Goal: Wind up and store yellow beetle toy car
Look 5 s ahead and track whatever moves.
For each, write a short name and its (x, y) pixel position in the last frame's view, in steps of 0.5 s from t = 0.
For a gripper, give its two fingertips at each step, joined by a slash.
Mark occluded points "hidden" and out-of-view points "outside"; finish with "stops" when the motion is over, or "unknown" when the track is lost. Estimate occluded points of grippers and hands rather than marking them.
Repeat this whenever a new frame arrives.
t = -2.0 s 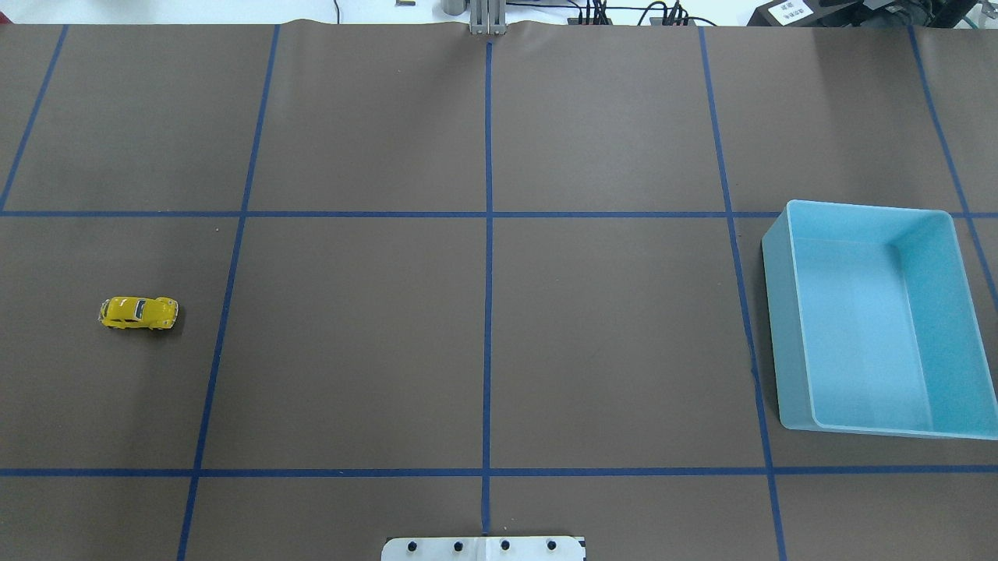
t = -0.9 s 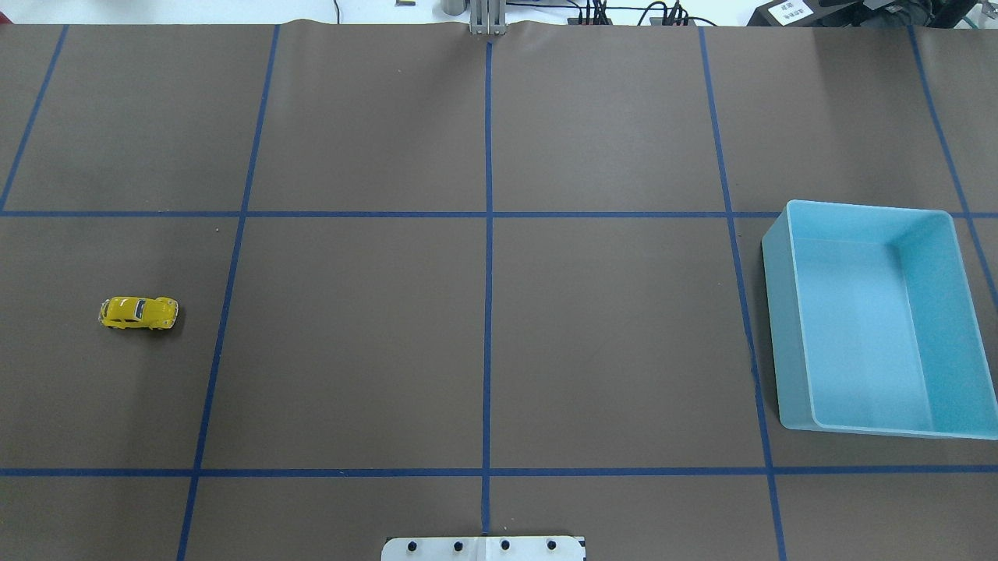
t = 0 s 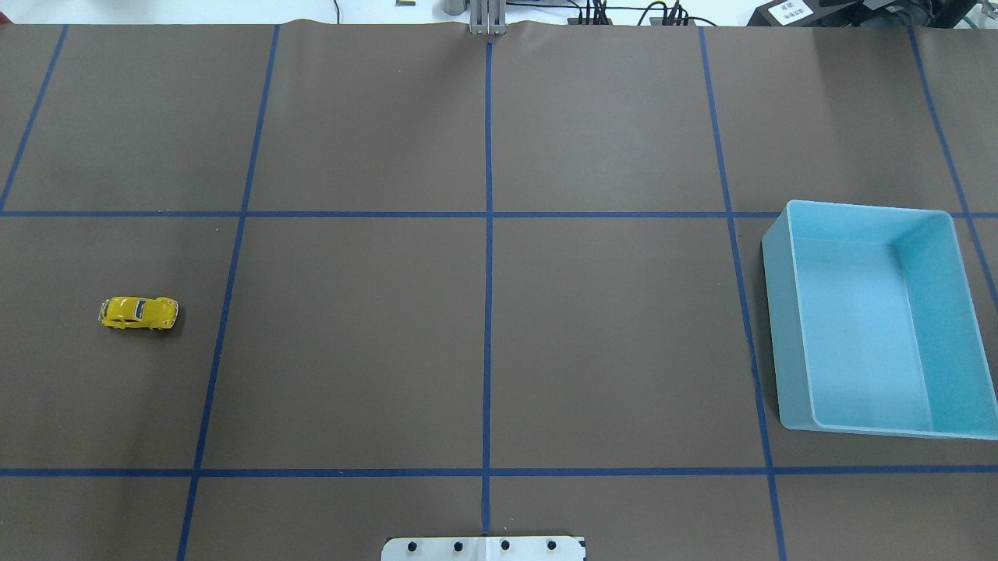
robot's left gripper: outside outside outside outside/(14, 320) (56, 271)/(63, 334) (110, 272)/(102, 335) (133, 274)/(119, 333) (143, 277)/(129, 332) (147, 278)/(134, 333) (150, 280)/(138, 332) (153, 299)/(146, 327)

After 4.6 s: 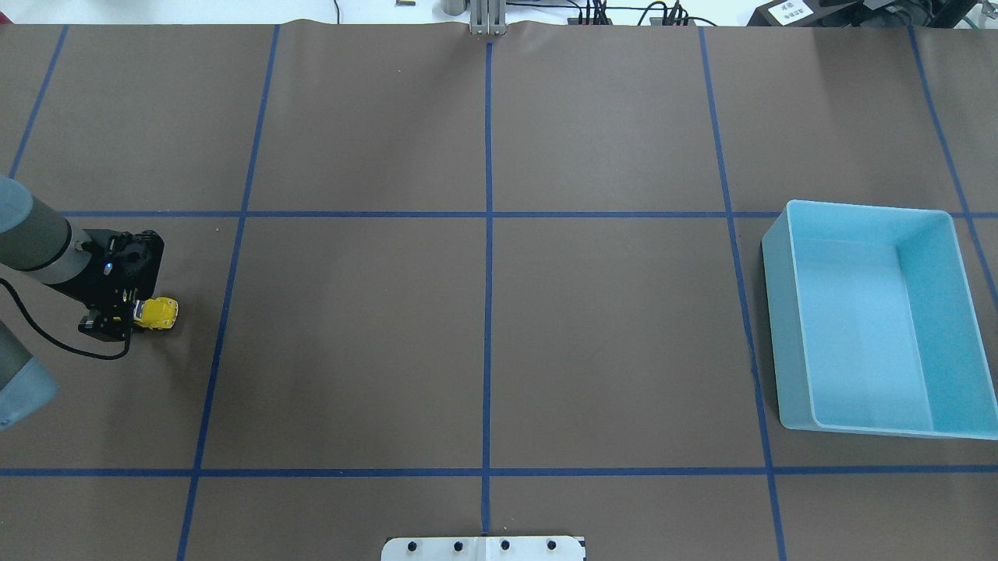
yellow beetle toy car: (139, 313) (145, 313) (152, 313) (158, 309) (159, 312) (161, 314) (160, 318) (154, 319) (129, 315) (77, 315) (33, 323)
robot's left gripper: (150, 281)/(138, 332) (153, 302)/(147, 327) (162, 305)/(155, 330) (167, 299)/(159, 326) (170, 303)/(161, 329) (172, 304)/(165, 330) (171, 308)/(165, 333) (164, 308)/(158, 334) (138, 303)/(131, 328) (83, 305)/(76, 330) (39, 315)/(30, 340)

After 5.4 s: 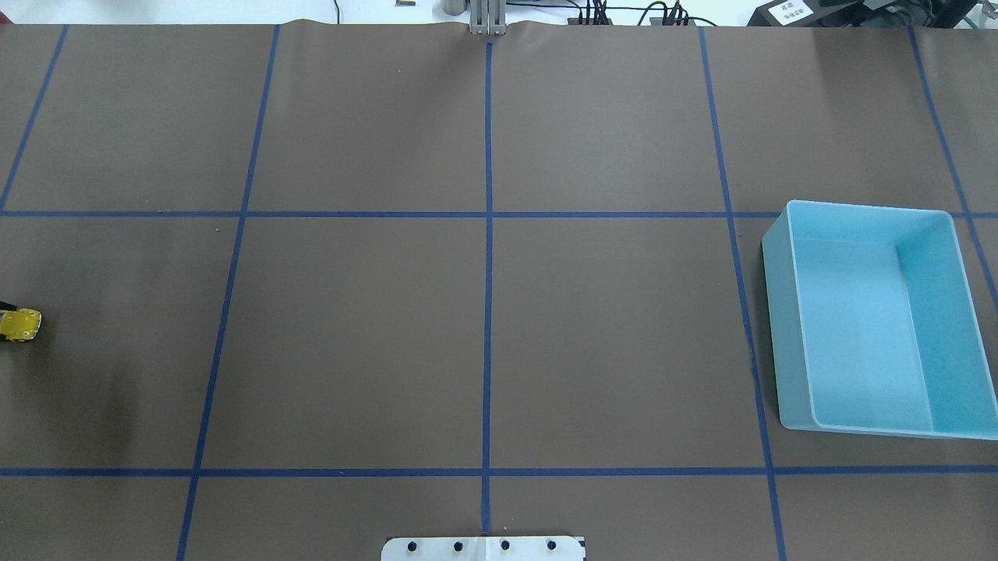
yellow beetle toy car: (5, 324) (60, 323) (133, 322) (344, 316) (480, 313) (525, 311) (554, 310) stops
robot's left gripper: (12, 315)/(3, 341) outside outside outside outside outside/(11, 271) outside/(19, 243) outside/(18, 221) outside outside outside
robot's right gripper: outside outside outside outside outside outside (958, 130)/outside (822, 140)/(867, 106) (712, 197)/(747, 155) (641, 245)/(663, 194) (592, 293)/(605, 237)

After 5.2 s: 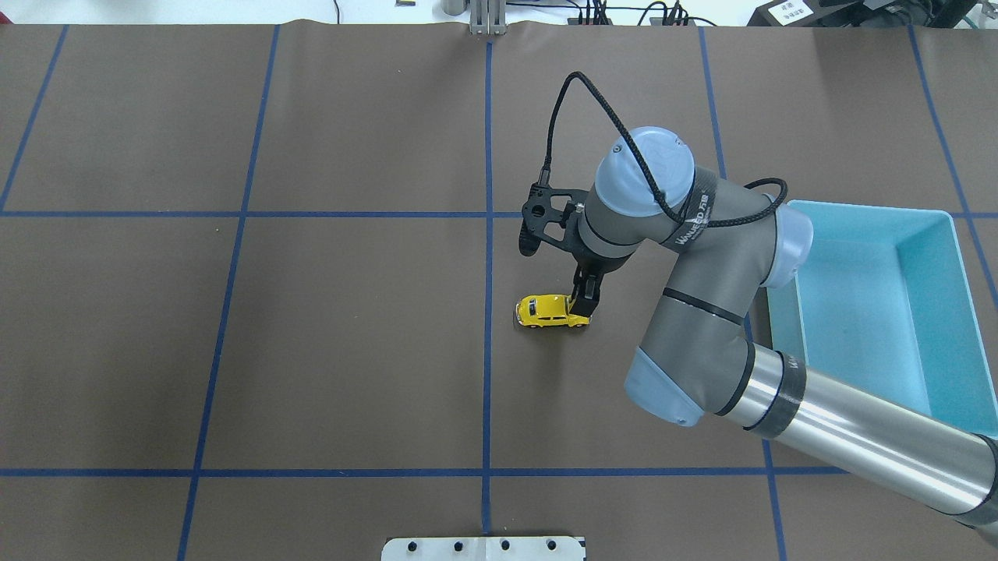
yellow beetle toy car: (554, 310) (554, 310) (554, 310) (554, 310) (567, 303) (611, 285) (757, 267) (850, 286) (885, 296) (873, 300) (860, 306)
robot's right gripper: (578, 302)/(588, 246) (563, 313)/(572, 259) (557, 330)/(564, 276) (554, 337)/(560, 287) (553, 331)/(556, 305) (608, 298)/(613, 269) (759, 282)/(763, 250) (903, 313)/(904, 281) (897, 312)/(898, 284) (884, 313)/(885, 287) (871, 322)/(872, 295)

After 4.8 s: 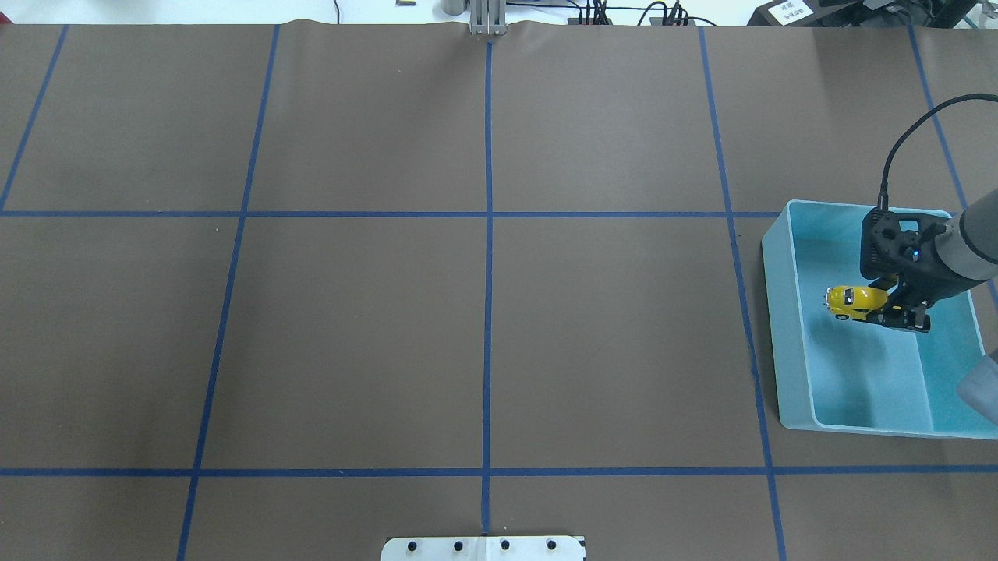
yellow beetle toy car: (864, 304) (854, 310) (845, 318) stops
robot's right gripper: (875, 319)/(875, 293) (866, 325)/(866, 298) (868, 337)/(868, 286) (913, 304)/(919, 249) outside outside outside outside outside outside outside

